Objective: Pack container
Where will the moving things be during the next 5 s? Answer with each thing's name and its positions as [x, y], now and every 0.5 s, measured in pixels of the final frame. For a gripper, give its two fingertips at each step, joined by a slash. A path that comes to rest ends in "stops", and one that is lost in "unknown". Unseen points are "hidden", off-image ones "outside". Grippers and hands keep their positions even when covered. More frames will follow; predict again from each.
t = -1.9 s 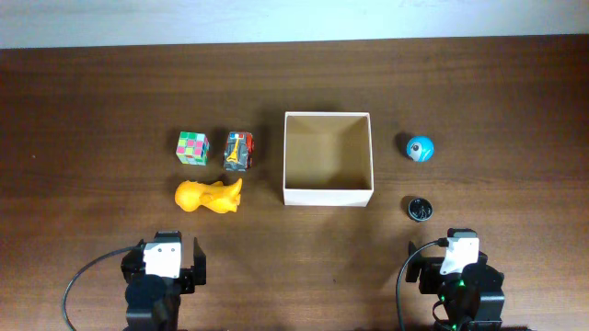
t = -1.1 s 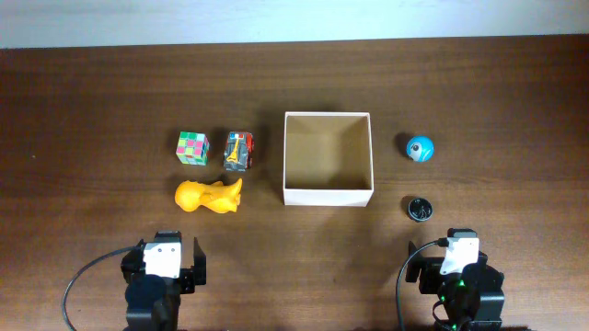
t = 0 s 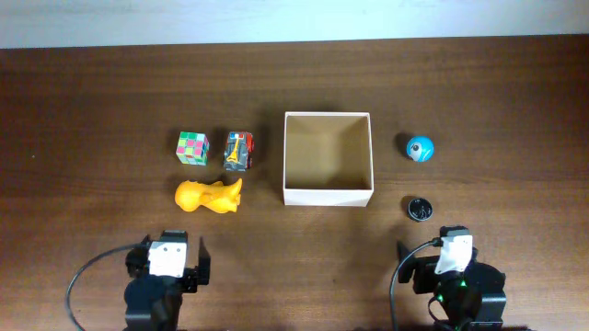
red and grey toy truck: [238, 151] [238, 151] [238, 151] [238, 151] [238, 151] [239, 151] [241, 151] [243, 152] [281, 120] hidden hidden
robot's left gripper: [151, 238]/[199, 240] [185, 222]/[230, 237] [163, 179]/[214, 185] [181, 161]/[225, 161] [214, 139]/[255, 144] [219, 147]/[258, 152] [223, 157]/[251, 159] [234, 154]/[258, 157] [259, 119]/[288, 121] [322, 145]/[349, 146] [332, 151]/[357, 151]
robot's right gripper: [398, 243]/[441, 238] [380, 244]/[412, 239] [408, 227]/[452, 232] [401, 209]/[445, 219] [396, 208]/[439, 220] [409, 206]/[455, 215] [417, 214]/[465, 220] [416, 220]/[465, 227] stops

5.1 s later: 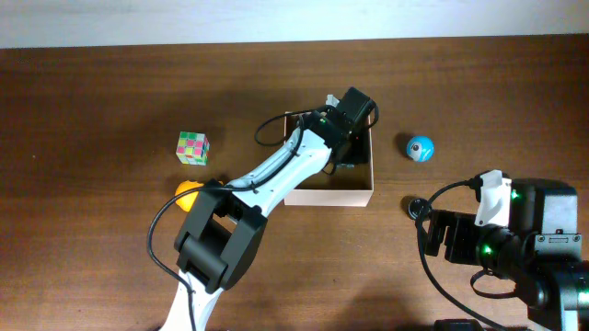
robot's left gripper: [330, 151]/[360, 151] [321, 157]/[361, 159] [316, 149]/[323, 150] [317, 164]/[319, 165] [330, 160]/[330, 160] [338, 153]/[338, 153] [324, 152]/[340, 157] [190, 119]/[245, 121] [161, 132]/[205, 133] [173, 145]/[210, 147] [185, 150]/[207, 152]

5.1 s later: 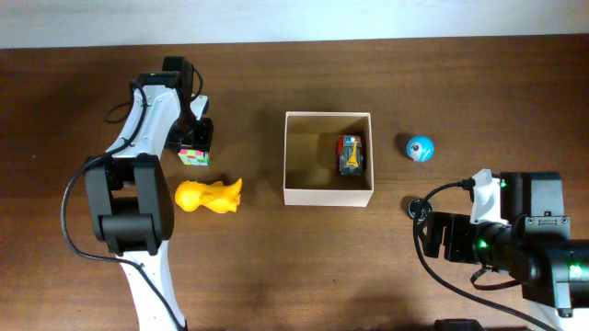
red and grey toy truck: [351, 154] [351, 154] [351, 154] [351, 154] [351, 154] [351, 154] [351, 154] [349, 154] [340, 154] stops
multicoloured puzzle cube: [193, 149] hidden hidden hidden hidden hidden hidden hidden hidden [287, 144] [287, 144]
open white cardboard box: [328, 158] [328, 158] [328, 158] [328, 158] [327, 158] [327, 158] [327, 158] [325, 158] [317, 157] stops
robot's left gripper: [185, 150]/[207, 152] [190, 143]/[214, 145] [288, 133]/[315, 137] [301, 151]/[325, 153] [292, 147]/[325, 149] [320, 143]/[322, 143] [325, 156]/[327, 156] [318, 154]/[320, 154] [304, 147]/[310, 147] [287, 137]/[332, 142] [206, 169]/[256, 178]

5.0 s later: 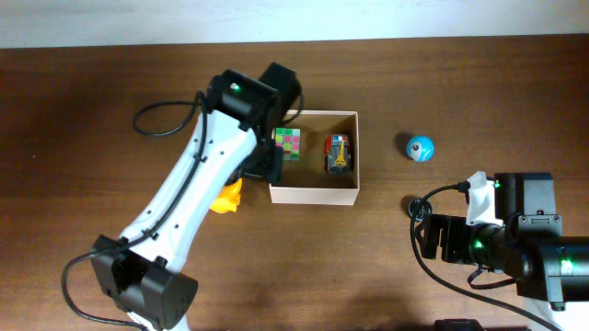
orange toy dinosaur: [209, 196] [209, 196] [234, 183] [267, 165] [301, 147] [310, 153] [311, 166] [311, 173] stops
robot's left gripper: [210, 168]/[260, 177] [202, 192]/[247, 195] [218, 202]/[233, 203] [227, 172]/[231, 172] [302, 143]/[306, 144] [315, 174]/[323, 175] [297, 163]/[341, 169] [211, 117]/[268, 114] [127, 154]/[187, 138] stops
robot's right gripper: [416, 233]/[465, 238] [416, 234]/[465, 239] [416, 235]/[465, 240] [416, 236]/[465, 241] [416, 236]/[465, 241] [416, 237]/[465, 242] [416, 237]/[465, 242] [413, 215]/[461, 220] [407, 148]/[452, 153] [396, 143]/[436, 146] [408, 149]/[439, 152]

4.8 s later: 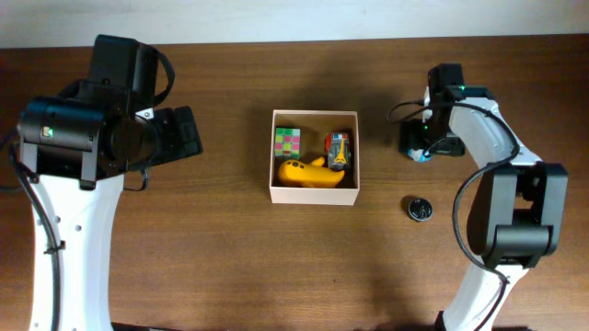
blue ball with eye pattern: [420, 148] [424, 151] [414, 116] hidden hidden [312, 149] stops
robot's right gripper: [404, 148]/[440, 151] [410, 154]/[431, 157] [397, 120]/[415, 120] [320, 134]/[337, 129] [298, 145]/[333, 134] [332, 120]/[382, 111] [405, 149]/[458, 155] [399, 192]/[442, 202] [397, 209]/[430, 216] [402, 210]/[428, 215] [405, 200]/[428, 205]

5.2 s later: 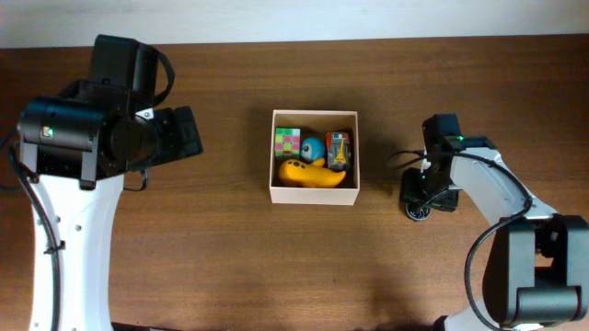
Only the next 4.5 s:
small round black cap: [418, 209] [418, 209] [421, 204] hidden hidden hidden [318, 154] stops
robot's right gripper: [403, 199]/[430, 205] [402, 207]/[427, 213] [407, 203]/[426, 207] [366, 160]/[384, 159] [301, 152]/[327, 141] [300, 155]/[343, 133] [309, 179]/[355, 153] [432, 165]/[505, 140] [474, 203]/[539, 211] [429, 232]/[479, 235]

